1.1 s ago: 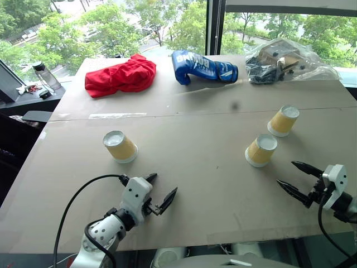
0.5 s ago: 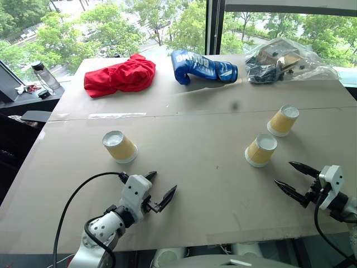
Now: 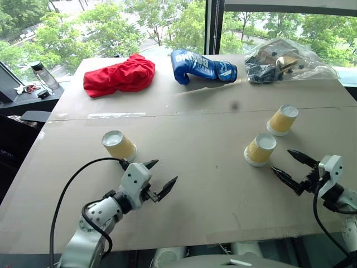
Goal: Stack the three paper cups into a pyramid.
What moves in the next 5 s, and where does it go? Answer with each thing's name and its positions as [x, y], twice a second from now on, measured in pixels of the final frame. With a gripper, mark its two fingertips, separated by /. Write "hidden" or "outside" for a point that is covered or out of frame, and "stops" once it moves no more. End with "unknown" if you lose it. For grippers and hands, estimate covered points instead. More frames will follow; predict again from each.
yellow paper cup: [261, 151] [261, 151] [259, 150] [245, 145] [208, 131] [194, 132] stops
yellow paper cup: [282, 121] [282, 121] [282, 121] [282, 121] [281, 121] [277, 118] [277, 118] [277, 118] [277, 118] [268, 119] [226, 127]
yellow paper cup: [119, 147] [119, 147] [119, 147] [117, 147] hidden [112, 149] stops
left gripper: [159, 160]/[178, 176] [182, 144]/[196, 171] [188, 139]/[199, 171] [181, 141]/[193, 172] [165, 131]/[181, 155] [157, 129]/[175, 150] [170, 121]/[187, 144] [182, 114]/[198, 138] [187, 114]/[203, 139] [184, 118]/[200, 142] [170, 134]/[187, 154]
right gripper: [287, 150]/[271, 166] [275, 134]/[258, 151] [266, 132]/[250, 148] [251, 128]/[238, 141] [210, 115]/[199, 127] [204, 114]/[191, 126] [247, 105]/[227, 115] [290, 97]/[263, 104] [293, 104]/[271, 107] [279, 108]/[263, 111] [234, 114]/[220, 122]

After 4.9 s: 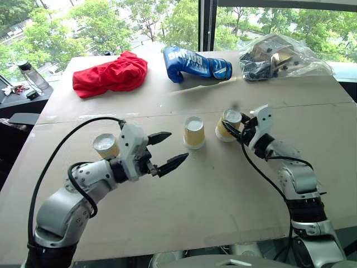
yellow paper cup: [229, 126] [218, 133] [217, 134] [217, 134] [220, 134] [220, 134] [220, 134] [220, 134] [218, 134] [220, 133] [222, 131]
yellow paper cup: [112, 149] [112, 149] [112, 149] [112, 149] [117, 147] [117, 147] [118, 147] [138, 113] [206, 104] [211, 110] [213, 112]
left gripper: [172, 133]/[189, 153] [162, 137]/[181, 157] [162, 138]/[181, 157] [140, 142]/[168, 151] [84, 146]/[119, 142] [92, 142]/[122, 140] [100, 132]/[121, 131] [128, 90]/[147, 99] [214, 79]/[220, 93] [218, 85]/[225, 104] [220, 88]/[229, 111]
right gripper: [237, 112]/[222, 121] [224, 119]/[210, 129] [224, 118]/[204, 133] [229, 101]/[213, 121] [236, 129]/[229, 156] [239, 135]/[232, 165] [238, 130]/[230, 161] [245, 126]/[237, 155] [261, 126]/[249, 153] [264, 129]/[251, 155] [266, 131]/[252, 157]

